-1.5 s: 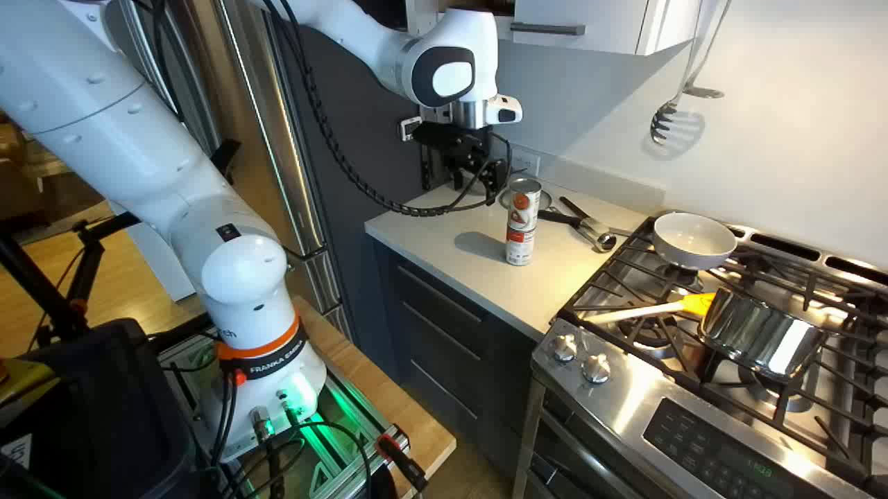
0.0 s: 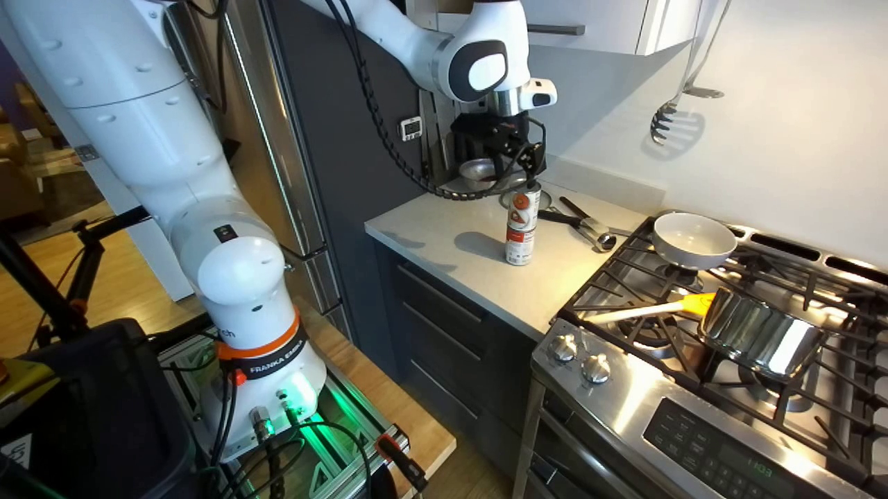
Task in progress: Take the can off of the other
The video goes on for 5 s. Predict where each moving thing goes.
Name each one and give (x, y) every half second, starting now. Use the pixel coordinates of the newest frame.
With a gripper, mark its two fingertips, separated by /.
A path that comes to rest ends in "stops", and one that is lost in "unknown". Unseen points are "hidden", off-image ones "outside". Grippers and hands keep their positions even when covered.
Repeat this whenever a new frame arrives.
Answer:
white can with orange picture: (523, 205) (523, 205) (523, 205) (523, 205) (523, 205) (521, 202) (518, 198) (510, 189) (489, 183) (476, 204) (477, 224)
gripper: (532, 187)/(502, 176) (541, 188)/(510, 179) (543, 191)/(512, 182) (544, 193)/(513, 185) (542, 196)/(511, 186) (540, 197)/(514, 188) (539, 195)/(512, 187) (529, 179)/(503, 172) (504, 170)/(477, 165) (489, 196)/(464, 191) (492, 218)/(468, 211)

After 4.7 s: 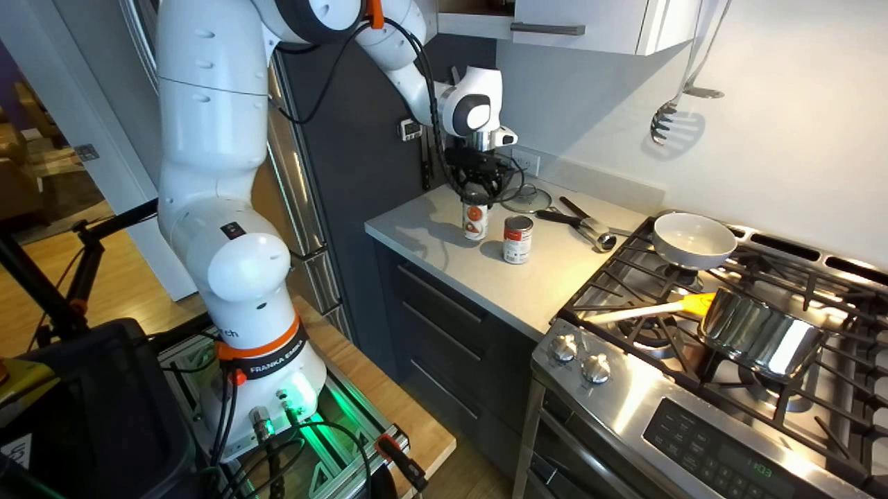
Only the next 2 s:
gripper: (490, 208)/(466, 202) (492, 218)/(468, 212) (499, 209)/(471, 202) (527, 200)/(498, 192) (534, 212)/(505, 201)

